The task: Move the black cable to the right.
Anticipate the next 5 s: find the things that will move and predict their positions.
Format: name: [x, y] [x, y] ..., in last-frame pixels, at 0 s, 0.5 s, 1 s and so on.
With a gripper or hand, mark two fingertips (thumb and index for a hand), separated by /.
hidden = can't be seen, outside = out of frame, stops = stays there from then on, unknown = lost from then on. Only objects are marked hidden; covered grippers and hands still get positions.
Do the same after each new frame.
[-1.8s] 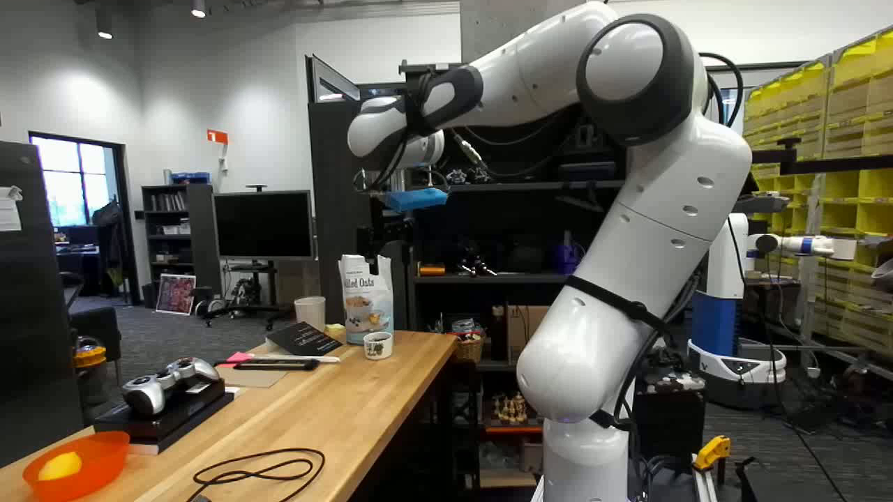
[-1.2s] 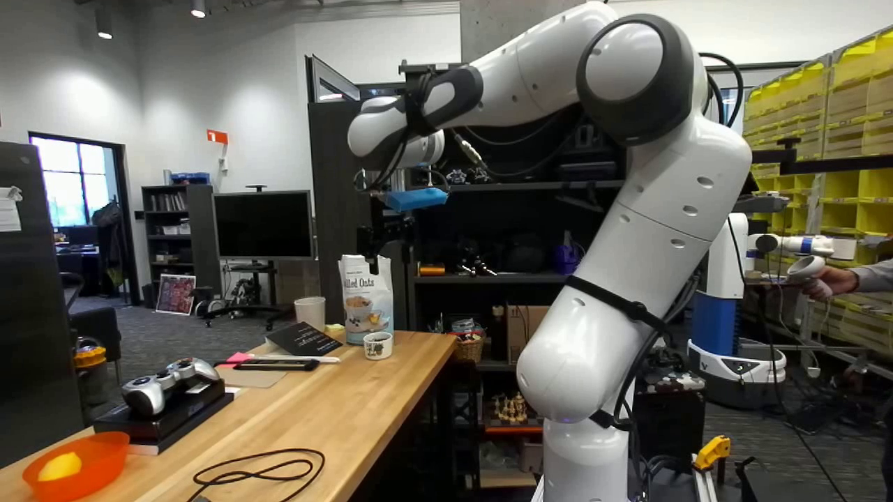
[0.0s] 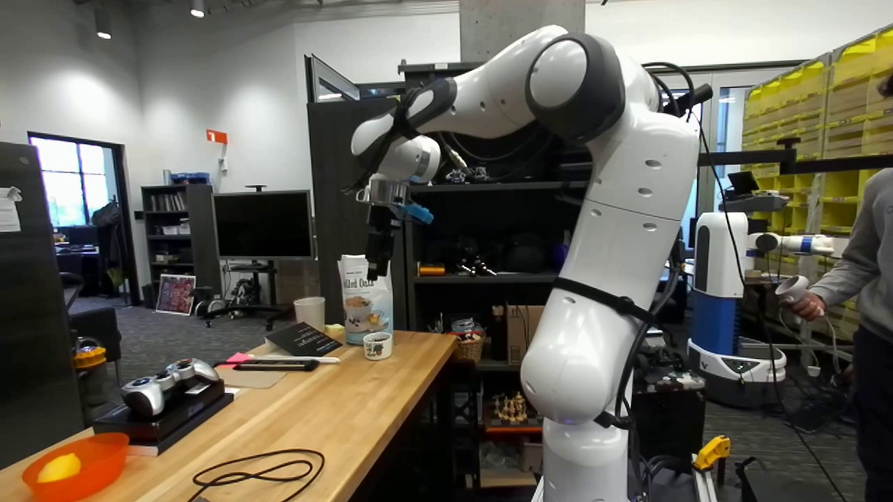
human hand: [795, 294]/[784, 304] [827, 306]/[818, 317] [858, 317]/[852, 330] [886, 327]/[882, 340] [869, 309]/[859, 322] [852, 291]/[836, 304] [854, 299]/[837, 312] [856, 308]/[840, 322] [859, 315]/[844, 330] [863, 322]/[847, 338] [874, 326]/[859, 342]
gripper: [381, 277]/[372, 281] [371, 298]/[366, 301] [345, 323]/[340, 327] [320, 369]/[314, 376] [325, 390]/[322, 401] [321, 379]/[315, 393] [320, 383]/[311, 396] [318, 397]/[306, 410] [312, 416]/[298, 430] [300, 428]/[284, 443] [290, 442]/[272, 458]

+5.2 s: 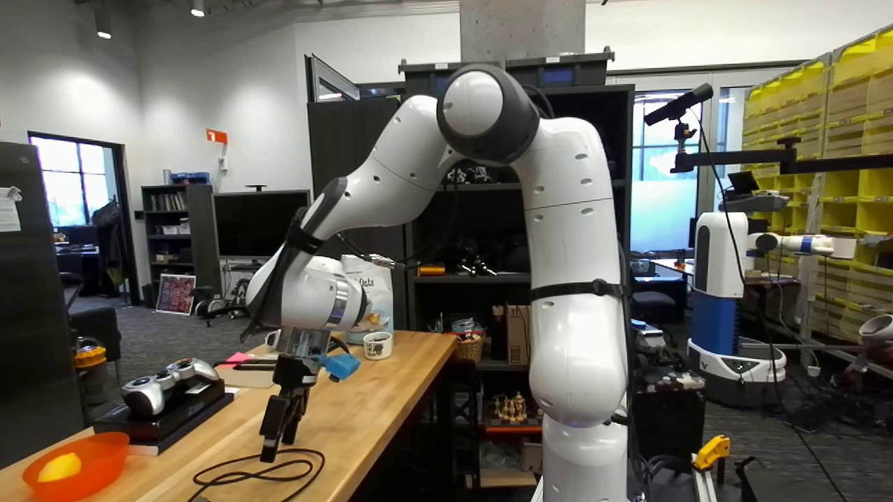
human hand: [880, 326]/[866, 343] [890, 329]/[881, 344] [884, 326]/[874, 343] [880, 322]/[867, 340] [878, 317]/[862, 334] [879, 317]/[864, 333] [881, 315]/[867, 333] [886, 313]/[871, 332] [880, 288]/[863, 306] [883, 277]/[867, 294] [874, 297]/[855, 313]
gripper: [286, 444]/[268, 461] [272, 454]/[252, 474] [271, 454]/[247, 474] [272, 456]/[247, 471] [276, 460]/[252, 471] [281, 469]/[258, 476] [283, 477]/[261, 481] [272, 479]/[253, 483] [278, 473]/[263, 482] [270, 429]/[272, 442] [265, 416]/[284, 429]

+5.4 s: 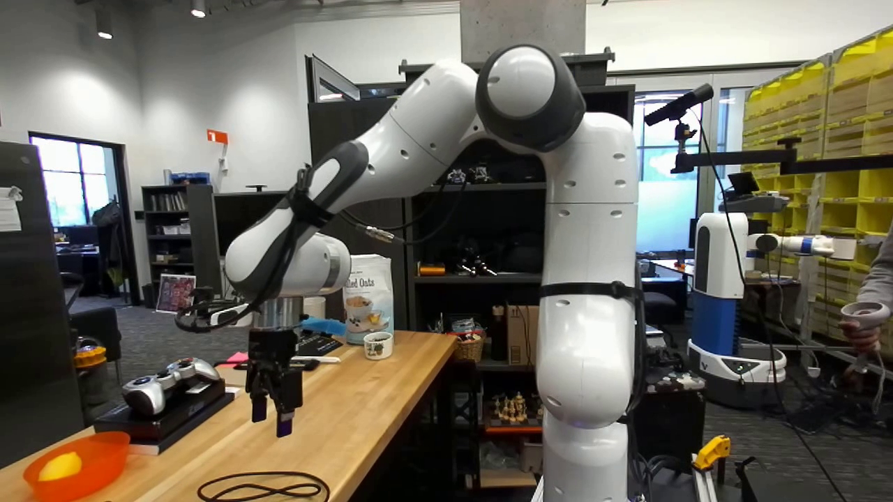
black cable: [264, 489] [264, 489] [264, 489] [264, 489] [264, 489] [264, 489] [270, 493] [270, 492] [265, 487] [244, 476] [229, 478]
human hand: [868, 312]/[846, 328] [864, 326]/[843, 343] [864, 326]/[845, 343] [869, 325]/[851, 343] [872, 328]/[855, 346] [875, 330]/[858, 348] [878, 329]/[862, 347] [867, 325]/[849, 342] [846, 321]/[825, 335] [834, 318]/[812, 331] [834, 318]/[812, 332]
gripper: [260, 421]/[283, 435] [241, 434]/[258, 451] [244, 454]/[260, 468] [243, 460]/[258, 471] [238, 475]/[253, 483] [240, 478]/[255, 485] [250, 486]/[256, 488] [256, 494]/[257, 495] [252, 486]/[252, 486] [222, 446]/[222, 446] [210, 428]/[209, 428]

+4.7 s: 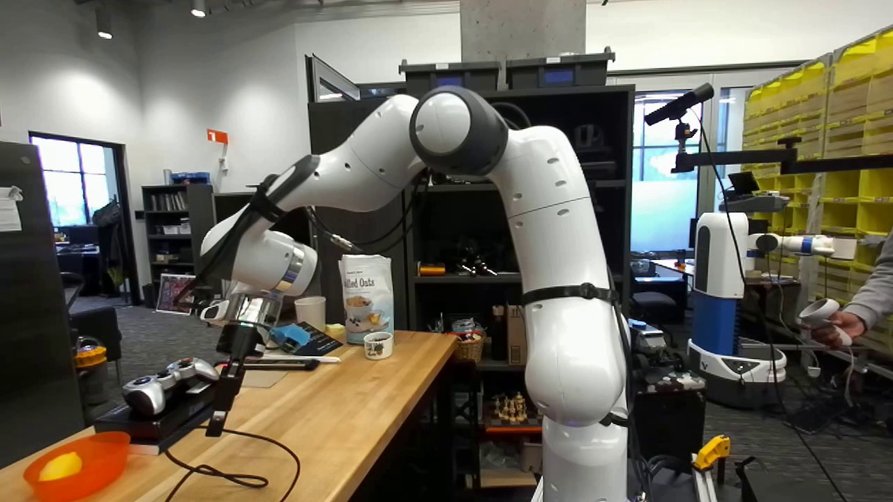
human hand: [832, 317]/[811, 330] [836, 319]/[813, 333] [848, 321]/[827, 335] [861, 322]/[841, 338] [867, 322]/[849, 340] [880, 315]/[865, 333] [888, 314]/[876, 332] stops
gripper: [213, 436]/[213, 436] [214, 426]/[211, 427] [237, 423]/[232, 426] [243, 435]/[239, 437] [234, 458]/[235, 457] [243, 464]/[256, 463] [207, 475]/[230, 481] [177, 461]/[193, 487] [191, 460]/[204, 488] [205, 464]/[220, 492] [213, 471]/[226, 499]

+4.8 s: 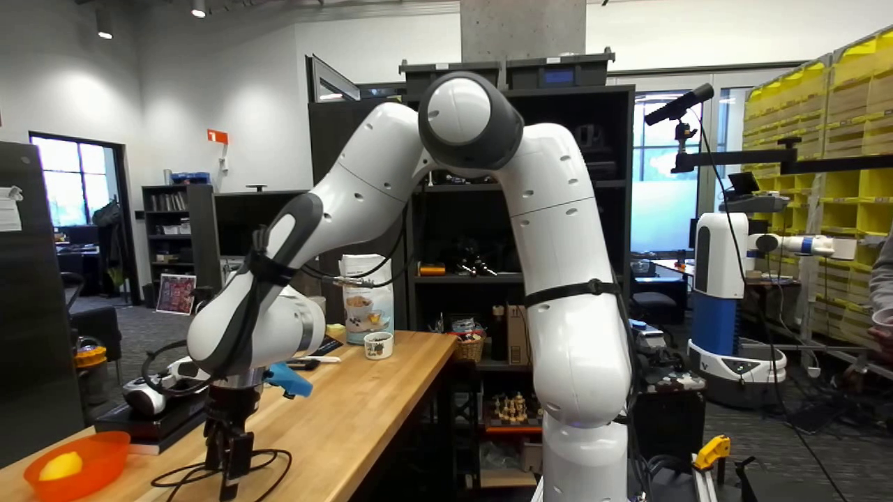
black cable: [222, 475] [222, 475] [217, 478] [206, 485] [197, 495] hidden hidden hidden hidden hidden hidden
gripper: [212, 469]/[227, 497] [213, 466]/[211, 497] [213, 472]/[189, 501] outside outside outside outside outside outside outside outside

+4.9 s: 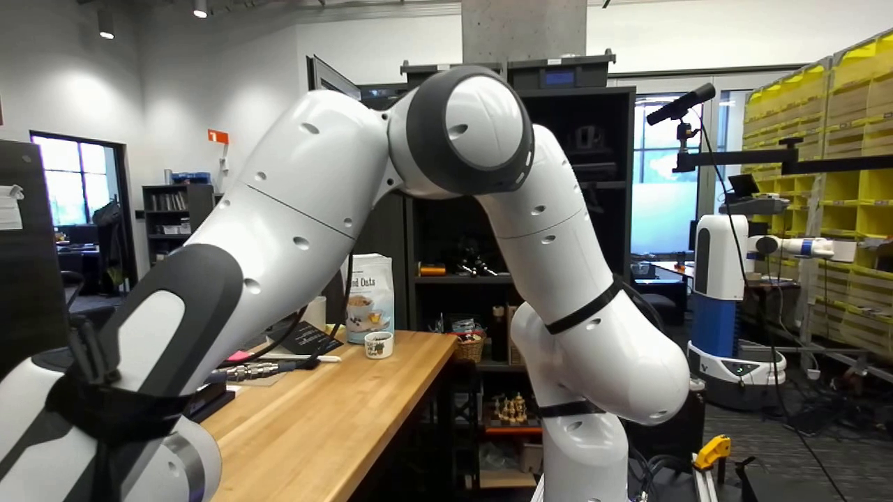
black cable: hidden hidden hidden hidden [106, 436] [146, 413] [195, 382] [235, 358] [243, 362] [267, 361] [285, 367]
human hand: outside outside outside outside outside [885, 217]/[876, 230] [847, 234]/[833, 249] [816, 249]/[798, 265] [816, 255]/[795, 270] [811, 263]/[792, 276] [806, 276]/[790, 287]
gripper: outside outside outside outside [5, 394]/[3, 395] [122, 359]/[120, 359] [206, 326]/[205, 326] [255, 301]/[254, 302] [260, 316]/[260, 317] [290, 311]/[289, 311] [321, 315]/[320, 316]

